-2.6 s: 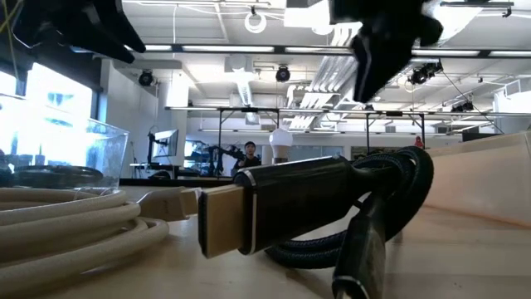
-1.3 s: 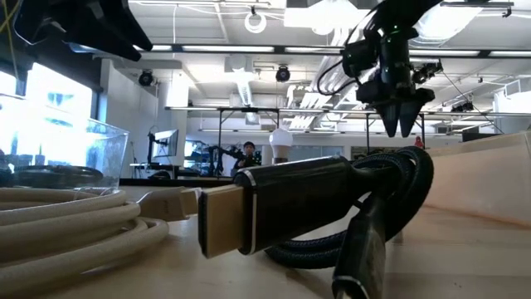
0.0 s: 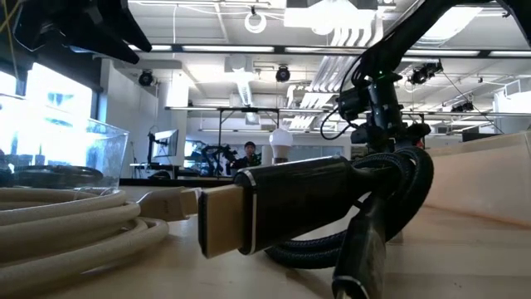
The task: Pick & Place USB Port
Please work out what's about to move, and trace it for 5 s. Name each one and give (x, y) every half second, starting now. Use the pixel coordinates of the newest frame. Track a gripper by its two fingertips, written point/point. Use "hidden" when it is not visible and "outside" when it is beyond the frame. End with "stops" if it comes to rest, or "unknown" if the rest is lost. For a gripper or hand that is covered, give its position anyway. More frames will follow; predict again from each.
white coiled cable: hidden hidden hidden hidden (400, 158) (403, 123) (407, 64) (430, 46) (467, 64) (492, 95) (502, 123)
robot's left gripper: (151, 49)/(140, 59) (152, 48)/(141, 59) (154, 44)/(145, 55) (155, 43)/(145, 54) (155, 43)/(146, 54) (157, 40)/(149, 51) stops
robot's right gripper: (395, 174)/(408, 172) (398, 180)/(411, 178) (406, 198)/(417, 195) (406, 195)/(407, 194) (393, 157)/(393, 157) (402, 92)/(402, 92) (415, 25)/(415, 25) outside outside (525, 36)/(525, 36) outside

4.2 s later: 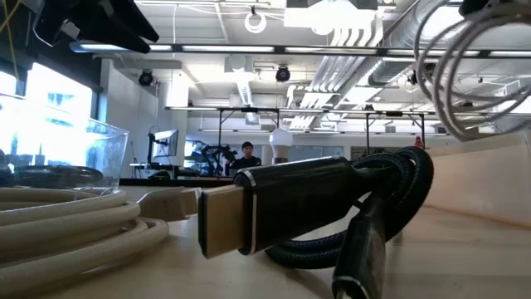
white coiled cable: (481, 71) (499, 111) (503, 128) (503, 135) (499, 142) (497, 147) stops
robot's left gripper: (158, 38)/(150, 49) (159, 37)/(151, 47) (158, 39)/(150, 48) (157, 40)/(149, 48) (156, 42)/(147, 50) (155, 43)/(146, 51) (161, 36)/(150, 46) (166, 26)/(156, 39) (168, 23)/(157, 35) stops
robot's right gripper: outside outside outside outside (520, 120)/(515, 122) (522, 115)/(503, 121) (469, 24)/(445, 59) outside outside (316, 34)/(293, 17) outside

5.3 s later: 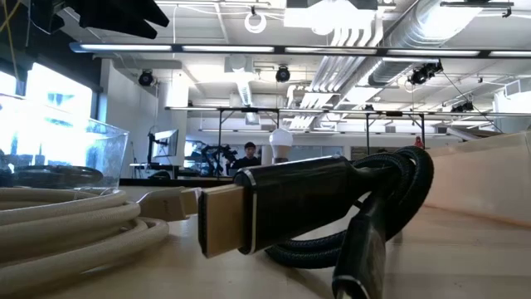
black braided cable: (332, 216) (332, 216) (332, 216) (332, 216) (332, 216) (332, 216) (332, 216) (377, 201) (394, 203) (457, 216) (433, 189)
robot's left gripper: (168, 23)/(157, 34) (168, 23)/(157, 34) (167, 23)/(156, 34) (166, 24)/(155, 33) (166, 24)/(154, 31) (169, 43)/(156, 54) (169, 47)/(156, 57) (169, 47)/(155, 57) (166, 49)/(151, 58) (165, 49)/(149, 58) (168, 46)/(153, 53)
robot's right gripper: outside (304, 5)/(274, 5) outside (342, 17)/(302, 26) (355, 99)/(310, 100) (358, 132)/(314, 137) (355, 157)/(313, 165) (366, 182)/(326, 194) (366, 181)/(326, 195) (356, 194)/(340, 200) (326, 185)/(325, 186)

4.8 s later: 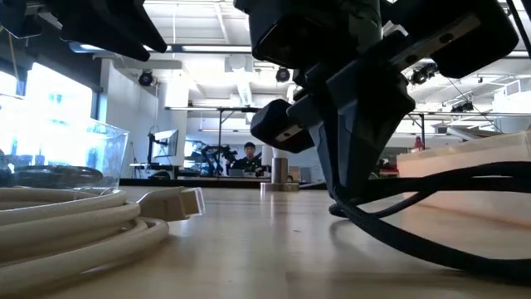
black braided cable: (471, 220) (390, 154) (308, 89) (257, 44) (243, 30) (239, 38) (238, 44) (224, 27) (169, 10) (115, 38) (82, 91)
robot's left gripper: (165, 50)/(150, 57) (173, 51)/(159, 58) outside (207, 10)/(198, 11) (224, 18)/(214, 16) (221, 20)/(218, 20) (222, 27)/(221, 27) (213, 38)/(212, 38) outside (88, 21)/(87, 21) (16, 61)/(15, 61)
robot's right gripper: (342, 197)/(339, 198) (303, 137)/(302, 137) (278, 23)/(278, 23) outside outside outside outside outside outside outside outside

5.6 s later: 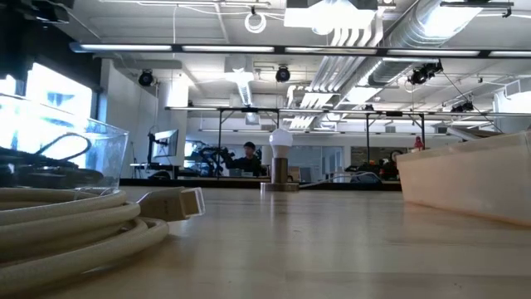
robot's left gripper: (16, 78)/(1, 79) outside outside outside outside outside outside outside outside outside outside

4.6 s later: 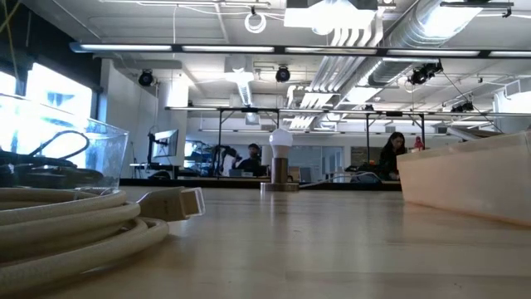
black coiled cable: hidden (50, 16) (102, 6) (140, 8) (130, 2) (53, 16) (8, 71) (10, 71) (25, 61) (29, 64) (30, 71)
robot's left gripper: outside outside outside outside outside outside (34, 61)/(34, 61) (37, 64)/(37, 64) (65, 40)/(65, 40) (74, 45)/(74, 45) (62, 58)/(62, 58)

